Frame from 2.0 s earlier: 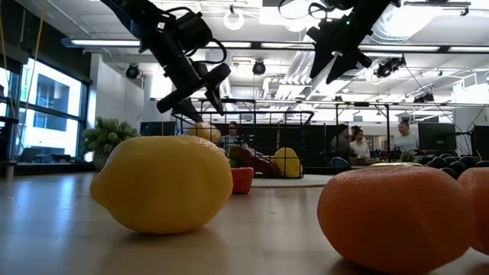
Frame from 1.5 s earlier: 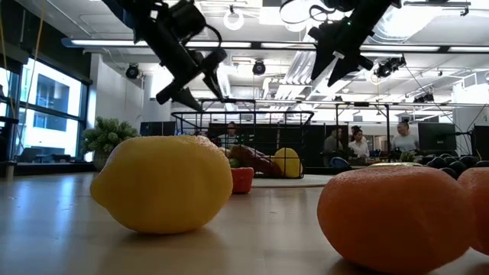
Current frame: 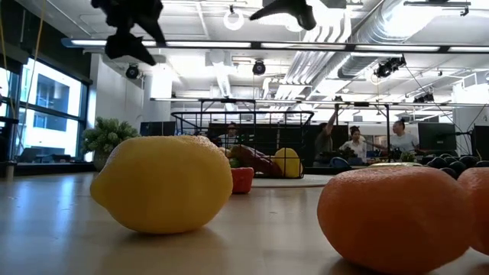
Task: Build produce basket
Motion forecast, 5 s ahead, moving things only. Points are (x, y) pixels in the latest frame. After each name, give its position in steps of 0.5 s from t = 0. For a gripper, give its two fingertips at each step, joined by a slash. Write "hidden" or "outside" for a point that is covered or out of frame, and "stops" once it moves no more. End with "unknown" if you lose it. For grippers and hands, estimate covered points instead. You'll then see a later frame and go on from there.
red chili pepper: (222, 181) (222, 181) (222, 181) (222, 181) (225, 179) (220, 148) (213, 97) (225, 82) (242, 93) (254, 108) (258, 129)
robot's left gripper: (155, 64)/(163, 45) (130, 74)/(140, 62) stops
robot's right gripper: outside/(249, 19) (223, 55)/(248, 79) (219, 113)/(250, 130) (218, 158)/(246, 169) (228, 187)/(248, 192) (228, 155)/(233, 157) (219, 93)/(223, 94) (240, 82)/(242, 83) (263, 97)/(262, 97) (268, 102)/(265, 101) (261, 99)/(257, 97)

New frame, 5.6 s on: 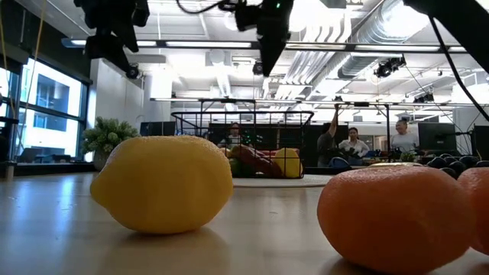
orange tangerine: (486, 211) (486, 211) (486, 211) (486, 211) (486, 211) (486, 211) (486, 211) (486, 211) (485, 209) (481, 209) (422, 132)
robot's left gripper: (129, 71)/(135, 53) (121, 60)/(121, 36) (104, 47)/(97, 16) (98, 43)/(86, 10) (98, 43)/(87, 10) (98, 43)/(87, 10) (101, 45)/(93, 14) (107, 47)/(101, 20) (104, 51)/(101, 18) stops
robot's right gripper: (266, 76)/(267, 76) (272, 32)/(277, 39) outside outside outside outside/(447, 9) outside/(450, 129) outside/(427, 169) outside/(434, 198) outside/(475, 216) (439, 143)/(406, 142)

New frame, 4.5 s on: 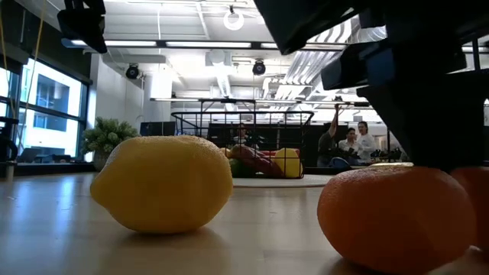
orange tangerine: (481, 209) (422, 132) (345, 104) (268, 75) (235, 78) (232, 102) (229, 123) (226, 142) (223, 160) stops
robot's left gripper: (105, 52)/(102, 16) (106, 51)/(101, 16) (106, 51)/(102, 16) (111, 52)/(110, 20) (142, 33)/outside (167, 38)/outside (171, 62)/(172, 25) (169, 61)/(173, 21) (152, 39)/outside (152, 47)/outside (158, 85)/(169, 7)
robot's right gripper: outside/(475, 216) (439, 143)/(406, 142) (294, 52)/(289, 59) (241, 56)/(243, 60) (231, 76)/(235, 79) (225, 103)/(229, 106) (220, 116)/(229, 123) (240, 118)/(252, 125) (252, 75)/(267, 81) (258, 36)/(274, 46) (258, 26)/(273, 37)

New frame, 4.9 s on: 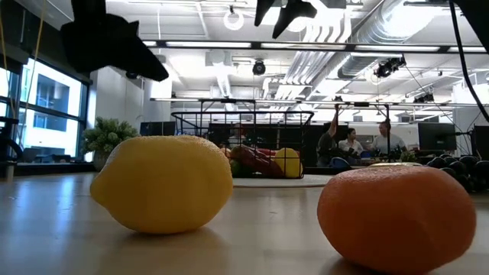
yellow lemon: (163, 184) (163, 184) (162, 180) (167, 178) (197, 135) (222, 84) (225, 75) (223, 103) (224, 128) (226, 146) (226, 146)
robot's left gripper: (163, 73)/outside (153, 132)/(167, 65) (163, 206)/(185, 166) (177, 203)/(187, 192) (202, 156)/(209, 146) (226, 94)/(234, 85) (225, 83)/(232, 78) (221, 113)/(228, 110) (218, 124)/(228, 119) (215, 116)/(227, 108) (206, 79)/(217, 69)
robot's right gripper: (258, 27)/(273, 38) (258, 26)/(274, 37) (258, 27)/(274, 37) (260, 28)/(275, 38) (271, 16)/(285, 27) (284, 3)/(297, 15) (285, 6)/(298, 15) (289, 18)/(300, 23) (294, 29)/(304, 33) (305, 34)/(315, 36) (328, 32)/(342, 33)

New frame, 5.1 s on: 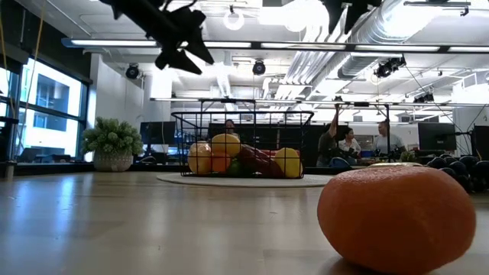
yellow banana: (397, 171) (397, 171) (397, 171) (397, 171) (397, 171) (397, 171) (397, 170) (374, 153) (337, 117) (304, 65) (282, 50)
robot's left gripper: (202, 73)/(213, 64) (192, 66)/(203, 60) (193, 66)/(204, 59) (193, 66)/(204, 60) (193, 66)/(204, 60) (193, 66)/(204, 60) (194, 65)/(204, 59) (194, 65)/(204, 59) (194, 65)/(204, 59) (193, 66)/(203, 60) (185, 76)/(196, 70)
robot's right gripper: (330, 35)/(344, 35) (355, 66)/(372, 63) (363, 90)/(383, 91) (380, 124)/(403, 123) (396, 148)/(423, 146) (399, 165)/(427, 165) (409, 173)/(429, 174) (404, 168)/(413, 169) (349, 118)/(355, 120) (323, 66)/(328, 68) (295, 60)/(300, 63)

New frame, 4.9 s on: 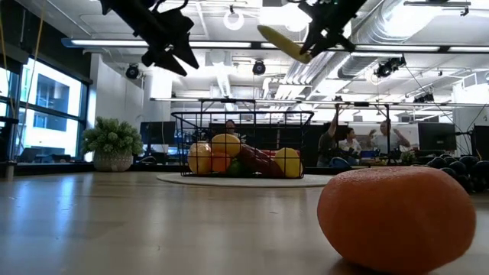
yellow banana: (284, 44) (271, 75) (257, 107) (254, 127) (260, 139) (259, 143) stops
robot's left gripper: (187, 74)/(198, 68) (174, 86)/(186, 79) (173, 87)/(185, 81) (173, 86)/(185, 80) (173, 86)/(185, 80) (175, 86)/(188, 78) (170, 74)/(180, 62) (149, 45)/(147, 22) (139, 29)/outside stops
robot's right gripper: (301, 55)/(305, 58) (277, 90)/(280, 92) (273, 117)/(275, 116) (279, 127)/(282, 125) (282, 128)/(289, 124) (285, 112)/(293, 110) (282, 85)/(291, 92) (282, 57)/(293, 70) (298, 3)/(312, 35) outside outside/(304, 44)

